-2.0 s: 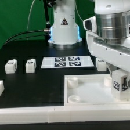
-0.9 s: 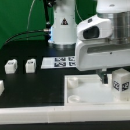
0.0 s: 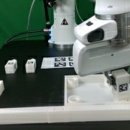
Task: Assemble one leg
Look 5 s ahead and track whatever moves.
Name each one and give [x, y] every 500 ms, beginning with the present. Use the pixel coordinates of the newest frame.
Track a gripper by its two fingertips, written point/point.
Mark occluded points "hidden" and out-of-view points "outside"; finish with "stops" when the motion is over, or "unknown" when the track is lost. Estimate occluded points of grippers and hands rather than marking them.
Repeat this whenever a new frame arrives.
gripper: [114, 84]/[126, 81] [113, 82]/[126, 82] [115, 81]/[126, 84] [118, 81]/[125, 85] [112, 80]/outside [110, 82]/outside [110, 85]/outside [116, 84]/outside [115, 84]/[127, 82] [113, 82]/[126, 83] [116, 81]/[125, 84]

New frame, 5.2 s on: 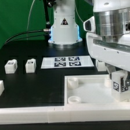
gripper: [116, 81]/[124, 84] [109, 80]/outside [107, 82]/outside [108, 85]/outside [113, 84]/[129, 81] [113, 83]/[125, 82] [114, 82]/[127, 83] [117, 81]/[126, 84] [120, 81]/[126, 85] [113, 80]/outside [110, 83]/outside

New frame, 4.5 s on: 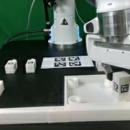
gripper: [113, 80]/outside [110, 83]/outside [110, 85]/outside [115, 85]/outside [117, 84]/[129, 83] [115, 83]/[128, 84] [117, 82]/[126, 85] [119, 81]/[126, 87] [114, 80]/outside [113, 82]/outside [111, 85]/outside

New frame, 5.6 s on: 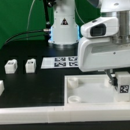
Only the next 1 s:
white table leg with markers: [122, 88] [120, 88] [118, 88]
white square tabletop: [98, 90] [96, 89] [95, 89]
gripper: [116, 85]/[129, 84] [115, 85]/[127, 84] [108, 84]/[120, 85]

